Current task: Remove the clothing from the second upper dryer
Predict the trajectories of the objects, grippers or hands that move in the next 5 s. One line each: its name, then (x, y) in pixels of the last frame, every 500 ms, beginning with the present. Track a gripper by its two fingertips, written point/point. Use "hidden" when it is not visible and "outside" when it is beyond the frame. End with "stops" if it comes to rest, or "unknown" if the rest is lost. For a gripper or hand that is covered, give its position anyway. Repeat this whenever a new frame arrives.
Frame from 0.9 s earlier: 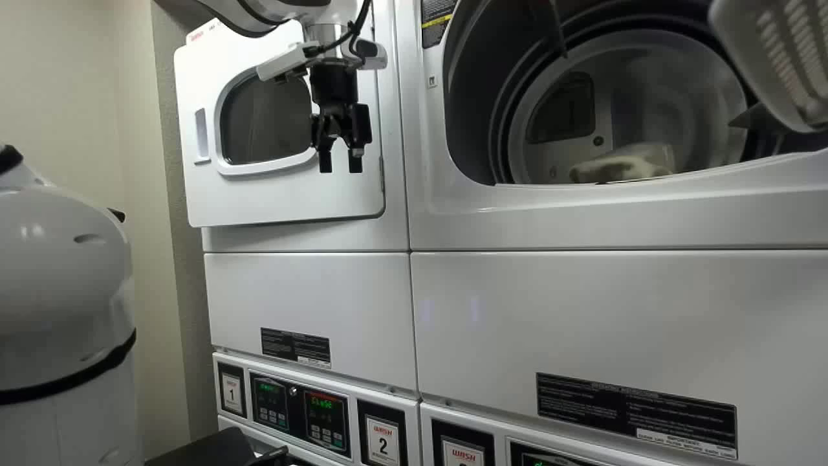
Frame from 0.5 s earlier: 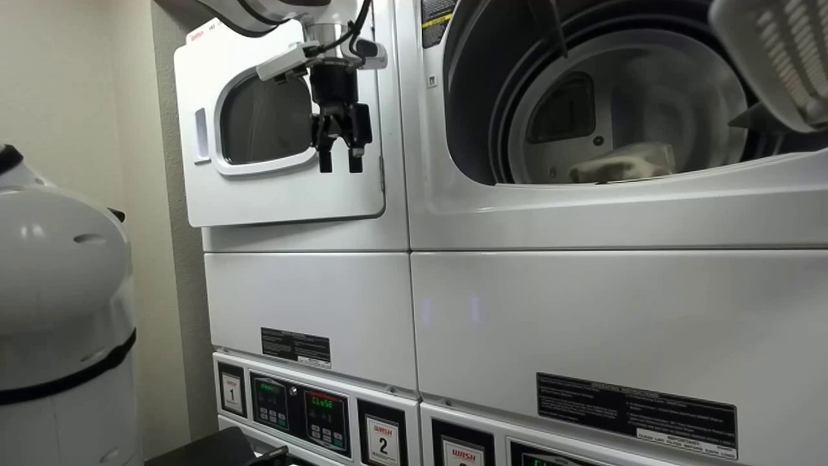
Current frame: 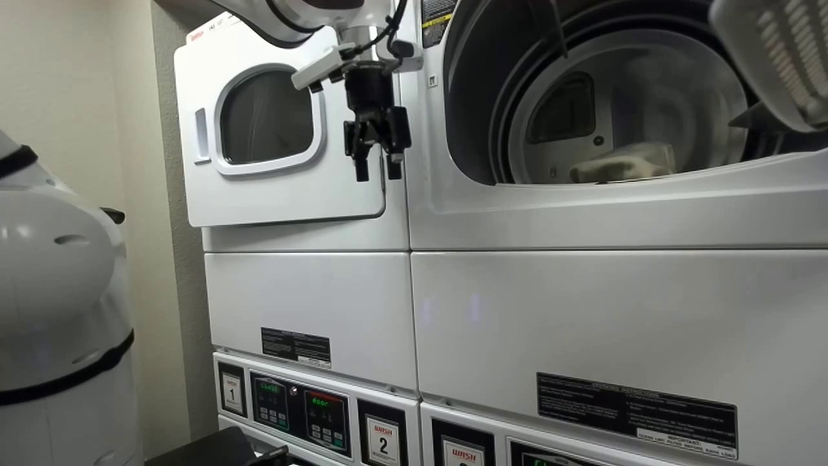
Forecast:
beige garment: (626, 176) (626, 176) (626, 176) (626, 176) (626, 176) (626, 176) (626, 176) (626, 176) (631, 173) (628, 159) (592, 140)
gripper: (395, 180)/(365, 182) (513, 182)/(470, 184) (594, 161)/(547, 167) (636, 154)/(590, 158) (685, 158)/(635, 162) (673, 192)/(629, 189) (652, 195)/(635, 193) (652, 193)/(650, 193) (649, 163)/(648, 163) (633, 134)/(631, 134) (559, 110)/(557, 110)

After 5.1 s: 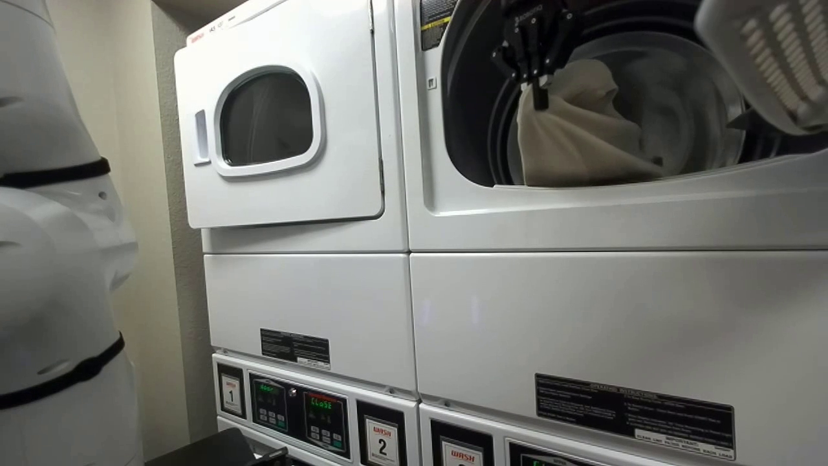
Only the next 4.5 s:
beige garment: (582, 135) (570, 176) (534, 311) (498, 447) (498, 450) (518, 441) (527, 458) hidden hidden hidden
gripper: (543, 110)/(542, 110) (544, 162)/(541, 162) (509, 298)/(505, 299) (494, 424)/(490, 424) (486, 402)/(483, 402) (554, 377)/(552, 376) (563, 370)/(557, 368) (575, 328)/(537, 322) (562, 276)/(516, 273) (564, 183)/(524, 187)

